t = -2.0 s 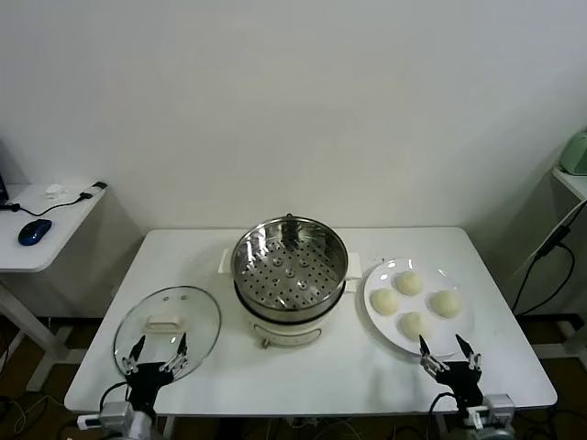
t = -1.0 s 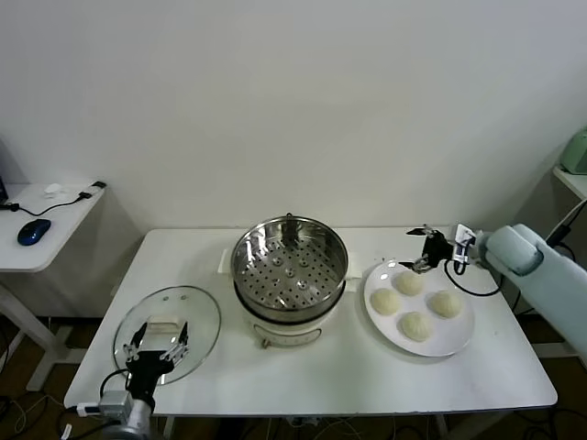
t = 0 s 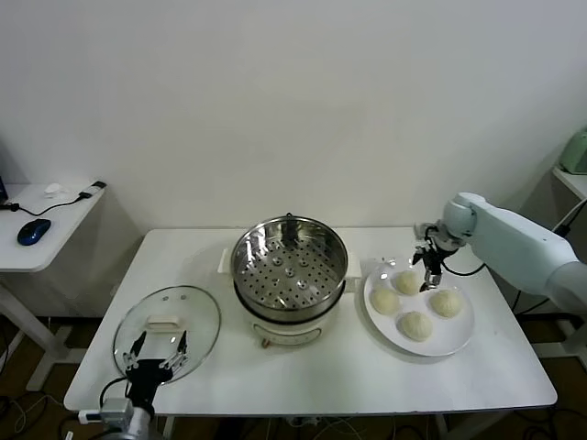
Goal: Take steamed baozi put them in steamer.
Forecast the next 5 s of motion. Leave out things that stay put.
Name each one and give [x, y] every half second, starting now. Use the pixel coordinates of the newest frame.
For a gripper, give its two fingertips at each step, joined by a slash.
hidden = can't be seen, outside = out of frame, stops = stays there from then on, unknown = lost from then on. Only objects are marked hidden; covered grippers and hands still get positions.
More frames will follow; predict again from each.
white baozi: [409, 282] [409, 282] [409, 276] [365, 215] [299, 238] [293, 244] [289, 250] stops
robot's left gripper: [144, 329]/[183, 328] [145, 329]/[184, 328] [145, 328]/[184, 327] [149, 323]/[189, 323] [150, 323]/[190, 323] [150, 325]/[190, 324] [151, 324]/[191, 324] [152, 322]/[192, 321] [153, 321]/[193, 320] [154, 323]/[193, 323] [153, 327]/[193, 326]
robot's right gripper: [414, 267]/[420, 294] [407, 271]/[411, 296] [405, 257]/[408, 278] [332, 208]/[347, 229] [286, 237]/[312, 247] [282, 243]/[306, 250] [275, 244]/[305, 254] [303, 212]/[335, 227] [376, 238]/[401, 267] [398, 272]/[408, 303] [390, 282]/[395, 311]

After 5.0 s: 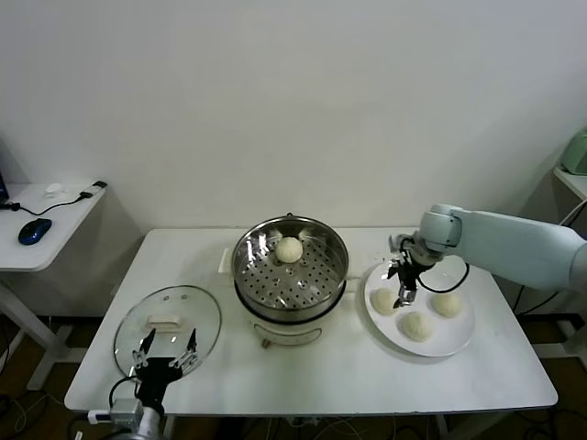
white baozi: [385, 301] [382, 278] [378, 255] [358, 235] [287, 237] [266, 261] [262, 267] stops
robot's left gripper: [153, 327]/[193, 326] [154, 328]/[193, 328] [155, 326]/[195, 326] [158, 320]/[198, 320] [156, 318]/[196, 319] [158, 318]/[197, 319] [158, 317]/[198, 317] [159, 314]/[199, 314] [155, 316]/[195, 316] stops
robot's right gripper: [390, 282]/[395, 311] [387, 288]/[390, 314] [385, 274]/[388, 298] [346, 208]/[350, 234] [279, 235]/[282, 261] [267, 253]/[268, 278] [265, 250]/[267, 280] [339, 222]/[348, 253] [420, 277]/[431, 309] [426, 307]/[434, 339] [416, 312]/[422, 343]

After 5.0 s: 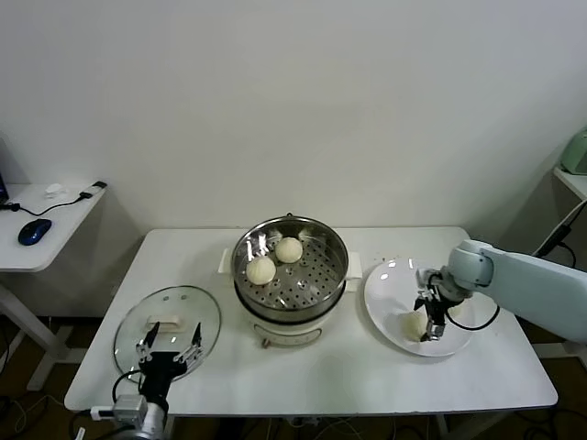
white baozi: [415, 325] [415, 313] [367, 233] [301, 271] [292, 286] [287, 294] stops
white baozi: [446, 303] [446, 303] [446, 303] [446, 303] [446, 303] [446, 303] [446, 303] [446, 303] [446, 303] [446, 303] [408, 285]
robot's right gripper: [416, 312]/[422, 343] [415, 297]/[420, 322] [348, 222]/[365, 246] [287, 270]/[316, 281] [276, 293]/[305, 299] [276, 280]/[311, 287] [359, 215]/[389, 238] [446, 266]/[462, 297] [454, 288]/[464, 319] [445, 290]/[453, 319] [436, 271]/[442, 296]

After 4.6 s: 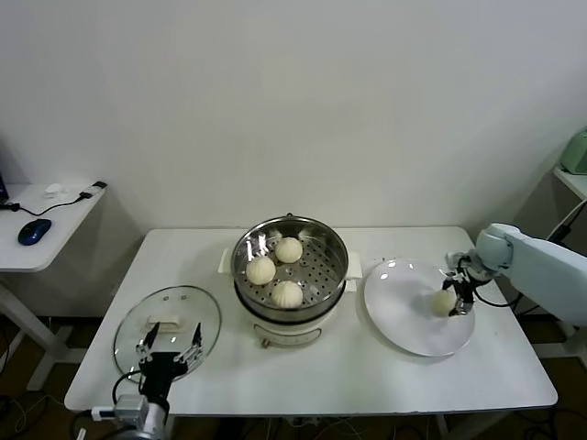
white baozi: [446, 302] [398, 280] [350, 258] [320, 252] [316, 267] stops
robot's left gripper: [157, 320]/[197, 320] [160, 318]/[200, 318] [159, 312]/[200, 313] [159, 313]/[199, 314] [159, 313]/[199, 314] [158, 311]/[199, 312] [155, 305]/[197, 306] [148, 294]/[190, 296] [140, 294]/[183, 300] [125, 292]/[161, 307] [144, 312]/[160, 330]
robot's right gripper: [445, 291]/[452, 317] [425, 258]/[431, 283] [345, 223]/[350, 250] [321, 245]/[324, 271] [317, 258]/[320, 284] [316, 248]/[322, 278] [315, 171]/[306, 201] [399, 167]/[371, 186] [447, 255]/[416, 261] [450, 300]/[417, 302] [450, 307]/[416, 308]

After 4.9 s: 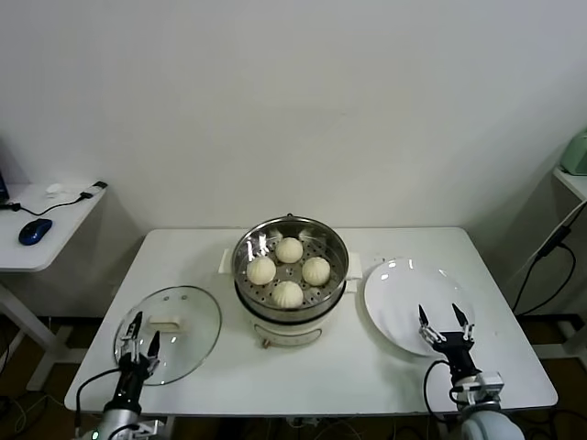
glass lid with white handle: [167, 335] [167, 335] [167, 335] [162, 331] [156, 328] [151, 306] [194, 277] [234, 263] [271, 261] [292, 261] [290, 263]
robot's left gripper: [141, 310]/[159, 328] [152, 312]/[163, 330] [155, 303]/[163, 321] [161, 306]/[164, 315] [162, 308]/[163, 310] [134, 277]/[135, 279] [162, 238]/[164, 240] [239, 230]/[241, 232] [283, 224]/[284, 226] [289, 229]/[289, 231] [287, 232]/[287, 234]
robot's right gripper: [450, 306]/[416, 307] [452, 311]/[417, 311] [450, 316]/[416, 316] [447, 317]/[413, 317] [447, 319]/[413, 319] [454, 320]/[419, 319] stops

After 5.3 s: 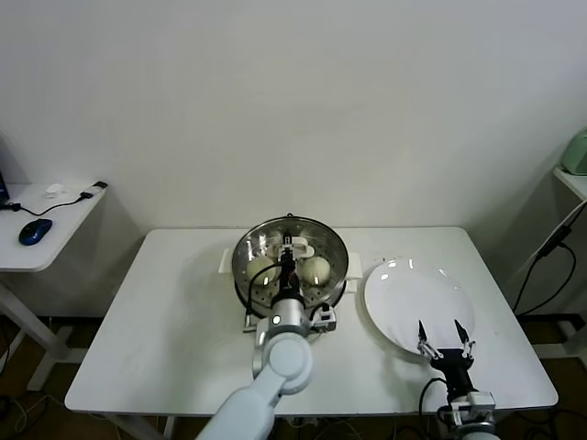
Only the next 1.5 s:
robot's left gripper: [288, 230]/[289, 236] [285, 224]/[289, 244] [259, 217]/[277, 243] [166, 239]/[204, 254]

